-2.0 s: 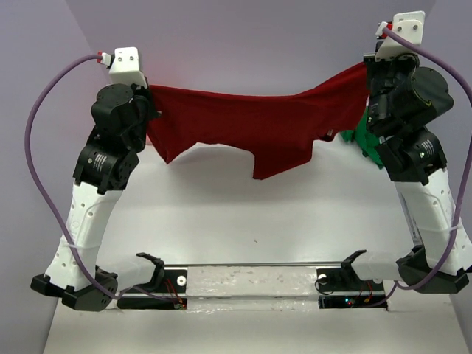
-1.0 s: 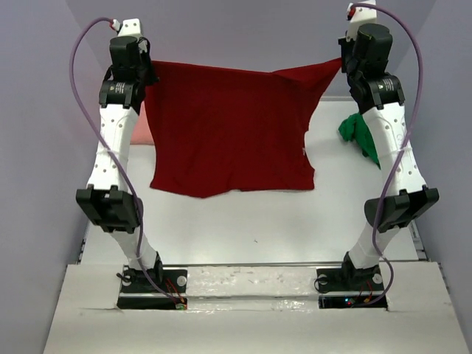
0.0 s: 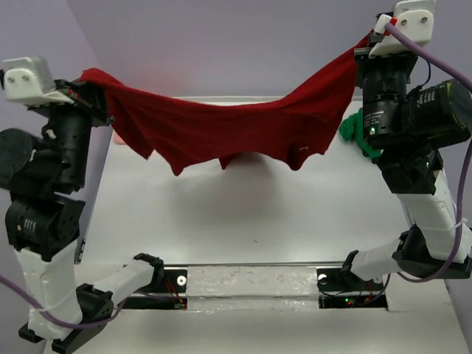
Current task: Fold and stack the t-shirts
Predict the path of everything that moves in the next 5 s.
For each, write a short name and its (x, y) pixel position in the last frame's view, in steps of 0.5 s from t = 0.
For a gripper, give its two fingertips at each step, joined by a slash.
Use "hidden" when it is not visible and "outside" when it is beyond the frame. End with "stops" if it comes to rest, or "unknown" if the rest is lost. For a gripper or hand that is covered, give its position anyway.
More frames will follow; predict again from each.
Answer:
dark red t-shirt: (236, 122) (223, 173) (252, 157) (245, 137) (246, 139) (246, 139) (246, 139) (246, 139) (246, 139) (245, 138) (241, 137)
robot's left gripper: (104, 69)/(104, 69) (136, 76)/(136, 76) (174, 97)/(174, 97) (160, 86)/(182, 84) (170, 90)/(195, 89) (171, 138)/(195, 135) (163, 152)/(186, 146) (163, 155)/(185, 146) (167, 153)/(187, 144) stops
robot's right gripper: (379, 27)/(379, 27) (343, 17)/(343, 17) (343, 55)/(343, 55) (318, 68)/(342, 64) (302, 94)/(326, 90) (303, 143)/(315, 145) (295, 161)/(306, 168) (294, 171)/(302, 181) (291, 177)/(298, 188) (282, 173)/(286, 178) (265, 179)/(265, 179)

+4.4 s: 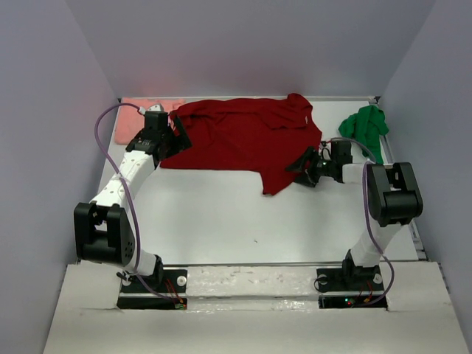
dark red t-shirt: (246, 139) (242, 138) (238, 136) (234, 135) stops
robot's left gripper: (167, 153)/(188, 144) (168, 152)/(189, 143) (168, 149)/(189, 142) (170, 149)/(191, 142) (175, 150)/(196, 143) (182, 152)/(202, 146) (180, 151)/(201, 146) (180, 152)/(201, 146) (180, 152)/(201, 146) (181, 153)/(198, 148) (197, 142)/(197, 142)
robot's right gripper: (285, 170)/(292, 179) (272, 181)/(272, 181) (276, 151)/(276, 151) (267, 127)/(267, 127) (261, 119)/(271, 120) (270, 127)/(283, 127) (267, 149)/(276, 150) (248, 148)/(259, 147) (253, 140)/(265, 139) (271, 130)/(271, 130) (292, 139)/(292, 139)

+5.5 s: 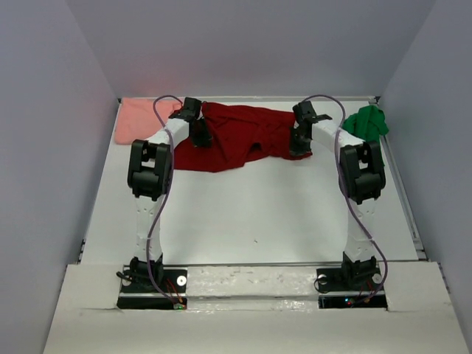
dark red t-shirt: (232, 136) (233, 142) (233, 145) (233, 145) (233, 145) (233, 145) (236, 160) (238, 180) (240, 193) stops
robot's left gripper: (211, 146)/(211, 146) (219, 180)/(219, 180) (212, 168)/(213, 168) (212, 128)/(212, 128) (218, 138)/(218, 138) (222, 142)/(222, 142) (223, 147)/(223, 147) (230, 195)/(230, 195) (225, 179)/(225, 179) (234, 171)/(234, 171) (234, 161)/(234, 161)
robot's right gripper: (293, 156)/(293, 156) (304, 178)/(304, 178) (300, 139)/(306, 139) (298, 108)/(298, 108) (296, 131)/(296, 131) (293, 140)/(293, 140) (297, 152)/(297, 152) (307, 181)/(307, 181) (309, 175)/(311, 176) (287, 178)/(287, 178) (283, 191)/(283, 191)

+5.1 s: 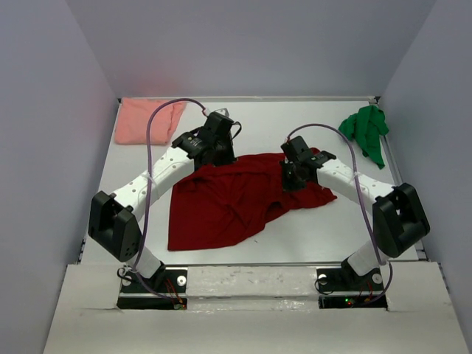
robot's left gripper: (233, 161)/(233, 161) (230, 162)/(230, 162) (230, 162)/(230, 162) (232, 161)/(232, 161) (231, 161)/(231, 161) (224, 159)/(224, 159) (220, 160)/(220, 160) (216, 164)/(216, 164) stops
robot's right gripper: (283, 190)/(284, 190) (291, 173)/(296, 174) (285, 183)/(290, 183) (279, 187)/(285, 187) (279, 189)/(279, 189) (249, 179)/(249, 179) (248, 184)/(258, 181) (258, 198)/(264, 197) (259, 197)/(266, 196) (262, 197)/(268, 196) (261, 194)/(263, 193)

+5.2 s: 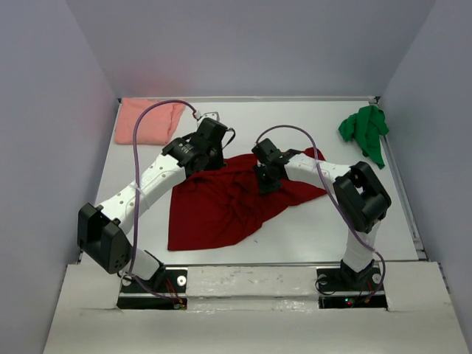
dark red t-shirt: (238, 196) (238, 196) (240, 195) (240, 195) (240, 195) (240, 195) (240, 194) (240, 194) (242, 189) (247, 178) (249, 173)
robot's left gripper: (219, 164)/(219, 164) (216, 175)/(216, 175) (208, 201)/(213, 200) (198, 228)/(203, 227) (193, 244)/(198, 243) (174, 212)/(179, 211) (169, 224)/(170, 224) (188, 211)/(188, 211) (194, 209)/(194, 209) (203, 171)/(203, 171) (189, 173)/(198, 171)
robot's right gripper: (261, 193)/(263, 193) (267, 188)/(267, 188) (283, 161)/(283, 161) (290, 152)/(290, 152) (290, 145)/(290, 145) (290, 149)/(290, 149) (292, 148)/(292, 148) (292, 145)/(292, 145) stops

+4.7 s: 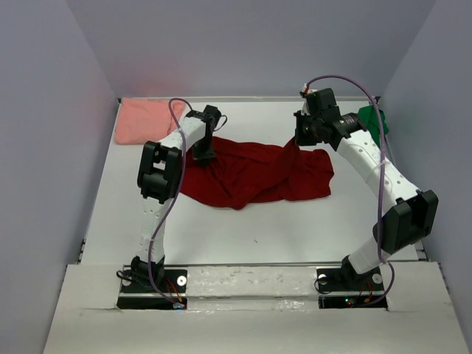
dark red t-shirt: (249, 173) (249, 173) (249, 173) (249, 173) (248, 166) (246, 155) (243, 144) (280, 158) (233, 179) (269, 107) (229, 160)
robot's left gripper: (202, 167)/(202, 167) (181, 161)/(191, 158) (164, 184)/(171, 180) (163, 189)/(170, 184) (168, 185)/(168, 185) (153, 145)/(153, 145) (130, 128)/(130, 128) (104, 107)/(104, 107) (147, 59)/(147, 59) (74, 82)/(74, 82) (94, 88)/(94, 88)
robot's right gripper: (296, 140)/(296, 140) (294, 143)/(294, 143) (294, 143)/(294, 143) (295, 142)/(295, 142) (295, 142)/(295, 142) (318, 123)/(318, 123) (396, 80)/(396, 80) outside (337, 45)/(337, 45) outside (375, 38)/(375, 38)

